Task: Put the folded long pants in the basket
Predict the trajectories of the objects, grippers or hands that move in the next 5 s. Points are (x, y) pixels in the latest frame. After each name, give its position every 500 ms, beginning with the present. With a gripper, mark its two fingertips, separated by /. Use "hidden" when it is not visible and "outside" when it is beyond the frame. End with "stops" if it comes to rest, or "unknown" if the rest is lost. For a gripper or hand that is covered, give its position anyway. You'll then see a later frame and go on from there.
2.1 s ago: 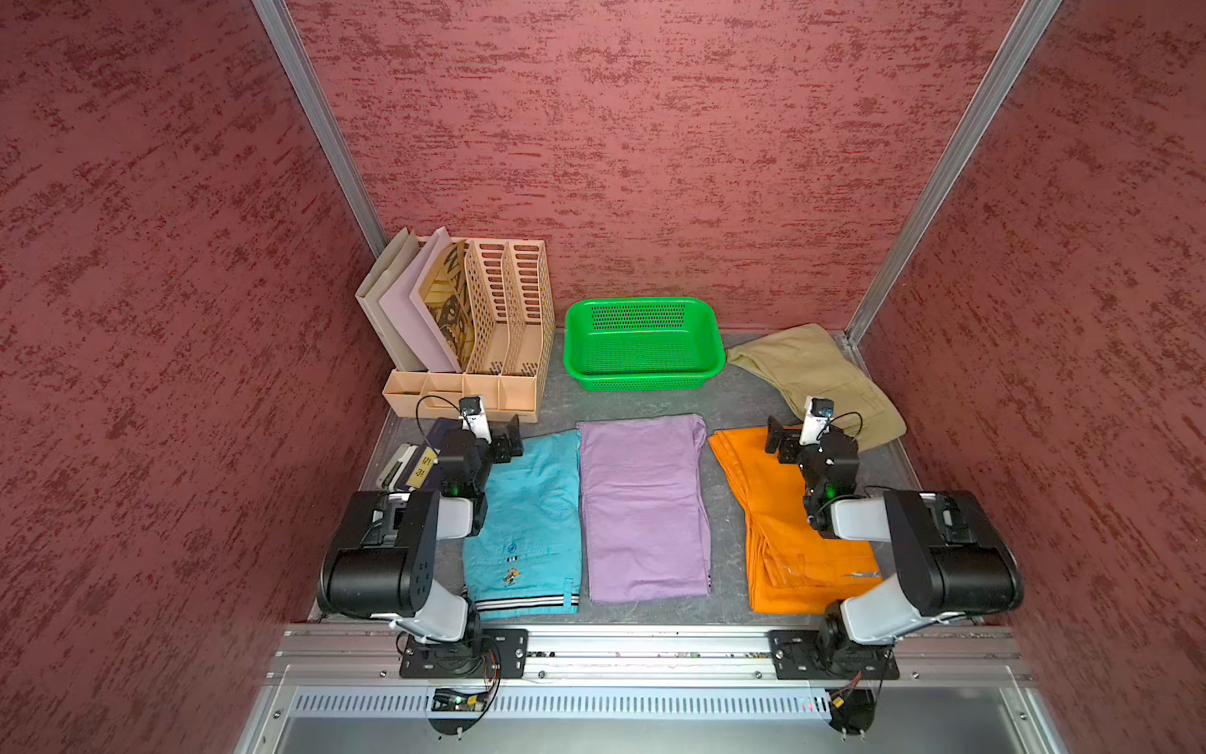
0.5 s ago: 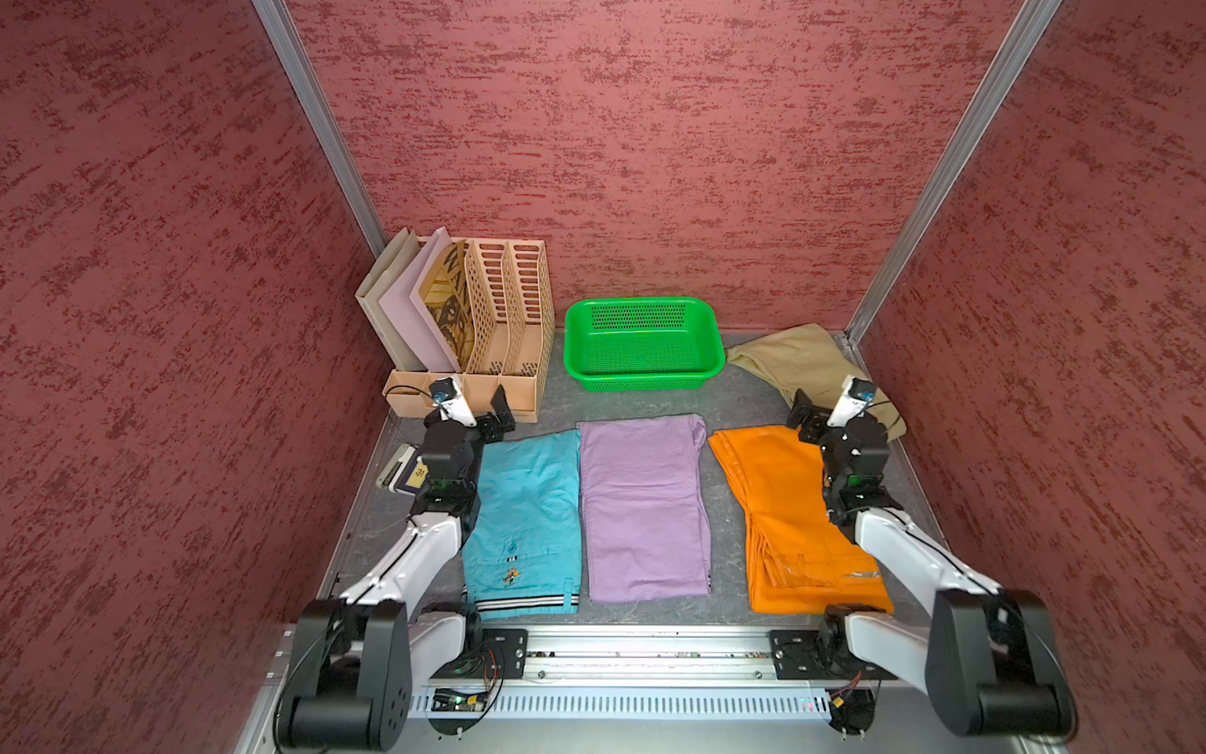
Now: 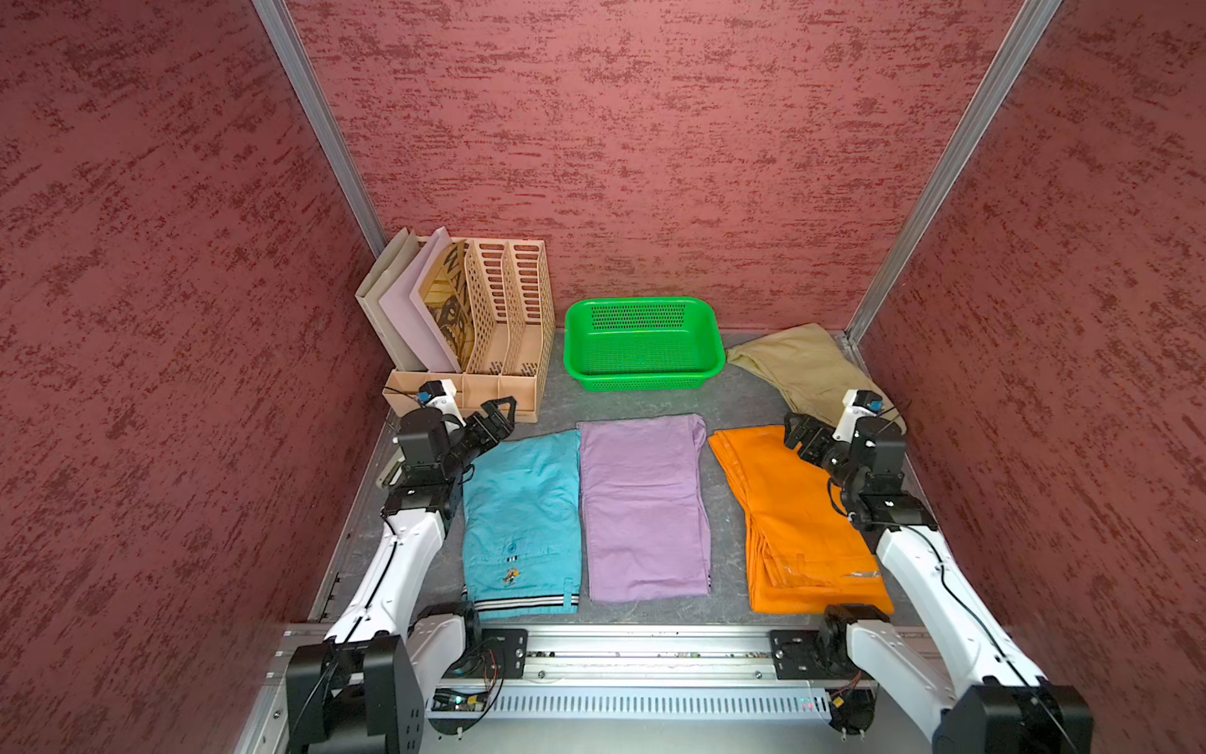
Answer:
orange folded pants: (797, 522) (797, 522) (797, 522) (797, 522) (797, 522) (794, 532) (773, 532) (757, 533) (752, 533) (730, 498) (712, 474)
robot's left gripper: (486, 419)/(514, 401) (573, 437)/(604, 434) (618, 450)/(647, 456) (609, 449)/(639, 453) (606, 448)/(636, 451) (635, 440)/(661, 435) (673, 432)/(693, 419) (687, 457)/(702, 446) (696, 454)/(698, 453) (681, 424)/(683, 423) (659, 415)/(661, 414)
robot's right gripper: (785, 416)/(820, 433) (746, 454)/(771, 467) (737, 440)/(760, 451) (716, 453)/(749, 459) (730, 459)/(742, 459) (730, 455)/(735, 454) (706, 478)/(709, 476) (686, 494)/(689, 491) (677, 497)/(692, 480) (733, 452)/(766, 463) (769, 489)/(804, 513)

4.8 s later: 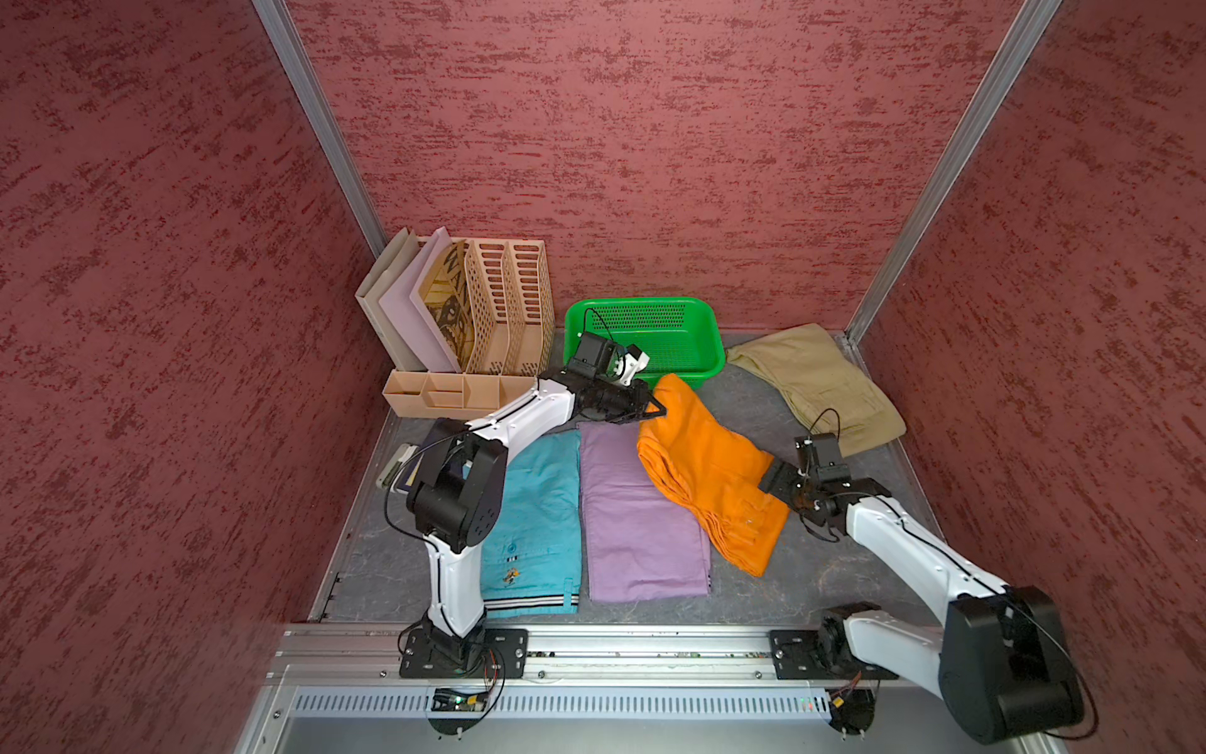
orange folded pants: (712, 473) (711, 475) (710, 471) (703, 424) (679, 377) (656, 352) (646, 335) stops
robot's left gripper: (663, 413)/(665, 412) (660, 414)/(662, 413) (661, 416)/(663, 415) (652, 388)/(655, 387) (608, 345)/(611, 344) (591, 333)/(593, 332) (585, 324)/(587, 323) (585, 329)/(587, 328) (587, 337)/(589, 336) (571, 328)/(593, 318) (547, 317)/(575, 307)
robot's right gripper: (764, 479)/(800, 501) (759, 492)/(783, 510) (768, 491)/(771, 493) (774, 428)/(777, 429) (738, 366)/(740, 367) (709, 335)/(712, 336) (696, 311)/(697, 312) (696, 316)/(698, 317) (702, 325)/(704, 327) (706, 317)/(724, 328) (770, 316)/(790, 330)

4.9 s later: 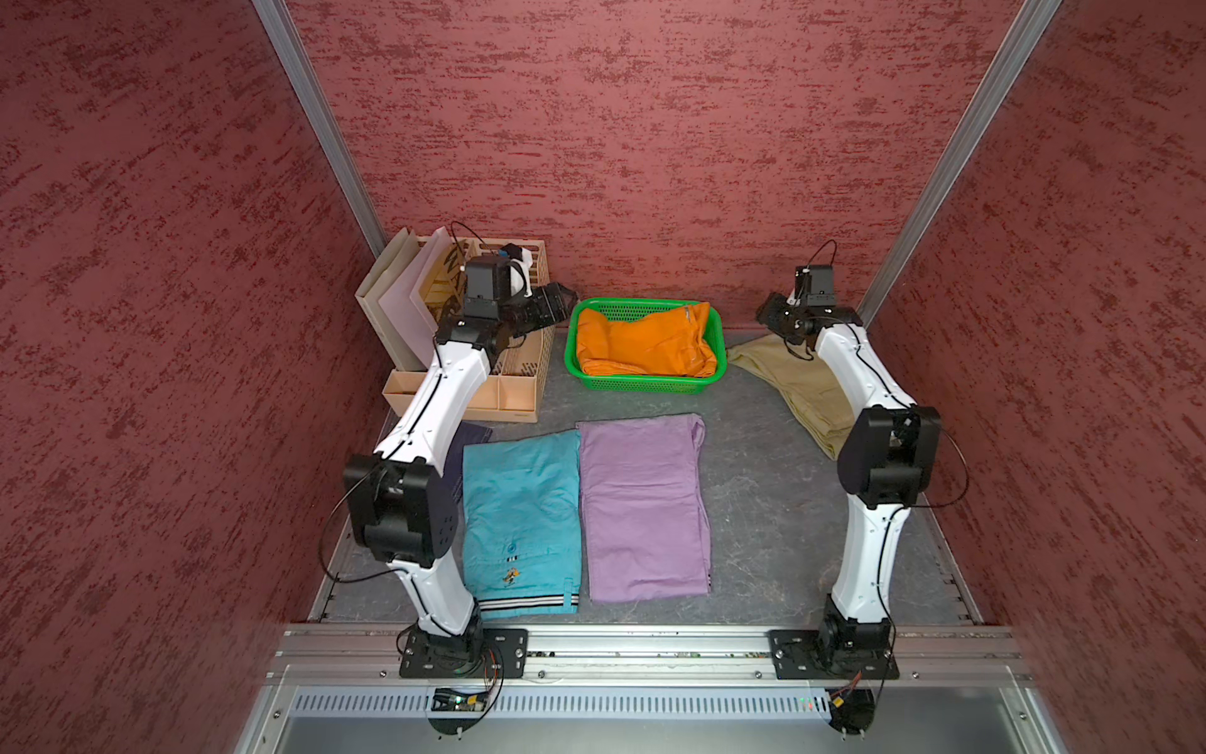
khaki folded pants: (822, 385) (822, 385) (822, 385) (822, 385) (822, 385) (818, 414) (819, 463) (816, 489) (817, 505) stops
robot's left gripper: (547, 307)/(575, 297) (586, 388)/(611, 382) (608, 405)/(633, 402) (615, 413)/(639, 410) (621, 418)/(645, 415) (622, 421)/(646, 418) (637, 417)/(660, 414) (655, 431)/(679, 428) (676, 438)/(700, 437) (716, 475)/(743, 478) (732, 481)/(743, 482)
robot's right gripper: (763, 310)/(783, 323) (798, 349)/(817, 364) (803, 354)/(822, 369) (804, 356)/(824, 370) (808, 361)/(828, 375) (801, 384)/(820, 397) (803, 460)/(826, 477) (789, 445)/(809, 460) (779, 473)/(801, 488) (787, 467)/(812, 483) (790, 467)/(815, 484)

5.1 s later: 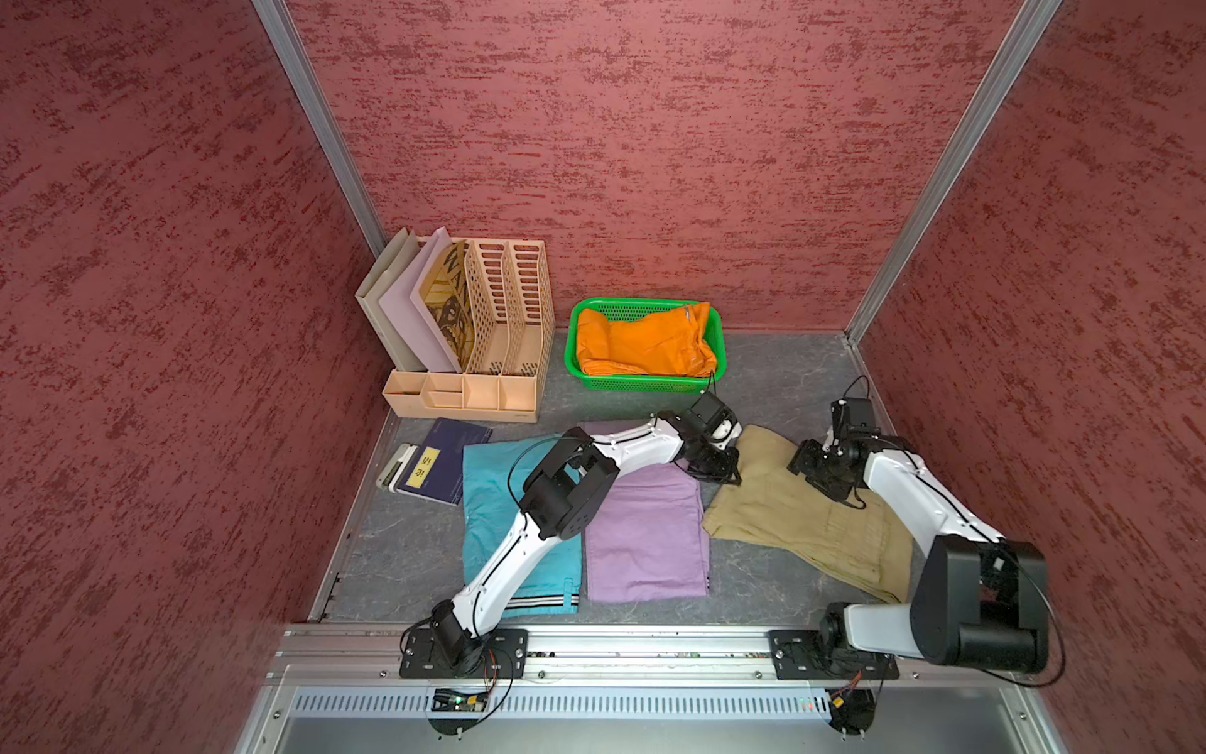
khaki folded pants: (816, 511) (787, 501) (729, 478) (718, 473) (716, 471) (733, 462) (707, 391) (661, 340) (647, 338) stops
robot's left gripper: (737, 483)/(741, 483) (745, 464)/(747, 465) (656, 447)/(658, 447) (652, 453)/(654, 453) (654, 452)/(656, 452) (670, 443)/(671, 443) (646, 372)/(647, 372) (594, 321)/(595, 321) (586, 322)/(588, 322) (587, 336)/(588, 336) (575, 324)/(594, 316)
robot's right gripper: (790, 467)/(816, 484) (797, 463)/(823, 480) (795, 458)/(829, 481) (779, 483)/(814, 506) (778, 485)/(787, 491) (793, 466)/(798, 469) (784, 387)/(789, 390) (720, 320)/(723, 323) (702, 328)/(705, 330) (704, 334)/(707, 337) (701, 335)/(715, 345)

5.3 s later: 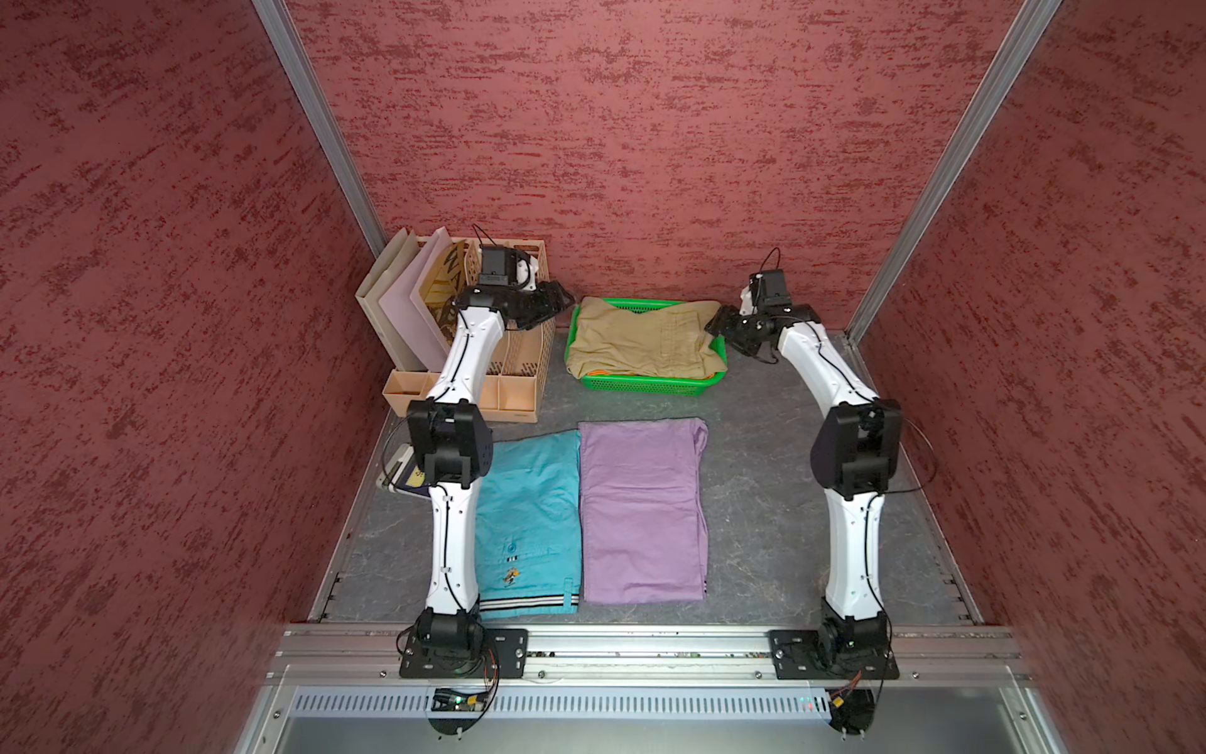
purple folded pants: (643, 511) (643, 511) (643, 511) (661, 504) (701, 491) (718, 486) (709, 489) (706, 508) (707, 501) (706, 476) (705, 478)
robot's left gripper: (552, 311)/(574, 300) (553, 407)/(576, 396) (574, 476)/(597, 469) (577, 490)/(601, 483) (618, 507)/(642, 506) (651, 541)/(674, 543) (736, 595)/(762, 607) (658, 498)/(682, 499) (614, 472)/(641, 471) (610, 472)/(636, 473) (622, 454)/(638, 452)
robot's right gripper: (711, 326)/(731, 339) (725, 418)/(748, 431) (680, 481)/(703, 494) (690, 486)/(694, 488) (760, 447)/(782, 461) (725, 449)/(741, 458) (710, 443)/(725, 449) (693, 469)/(714, 471) (723, 504)/(739, 507) (717, 457)/(733, 458) (720, 468)/(737, 469)

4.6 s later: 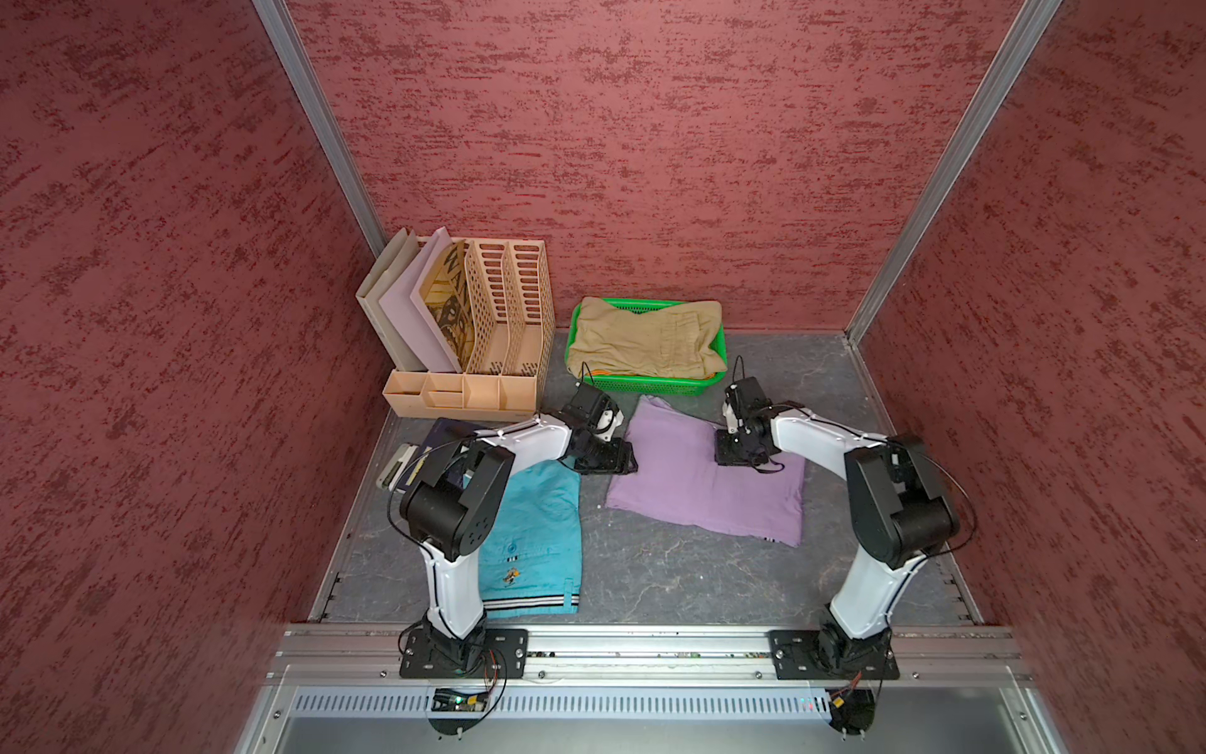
purple folded pants: (705, 475) (705, 479) (698, 482) (686, 482) (683, 484) (681, 484) (680, 484) (670, 453) (660, 407) (650, 353) (644, 328)
robot's left gripper: (610, 469)/(635, 469) (626, 453)/(638, 451) (623, 459)/(623, 459) (612, 459)/(612, 459) (610, 461)/(610, 461) (608, 463)/(609, 463) (609, 456)/(610, 456) (593, 440)/(594, 440) (579, 369)/(580, 369) (577, 312)/(578, 312) (578, 305)/(579, 305)
robot's right gripper: (717, 458)/(734, 459) (720, 464)/(740, 465) (748, 450)/(774, 459) (760, 488)/(787, 506) (749, 488)/(763, 499) (748, 490)/(751, 492) (753, 489)/(756, 491) (743, 468)/(746, 471) (746, 386)/(748, 388) (723, 325)/(725, 327) (709, 315)/(711, 318)

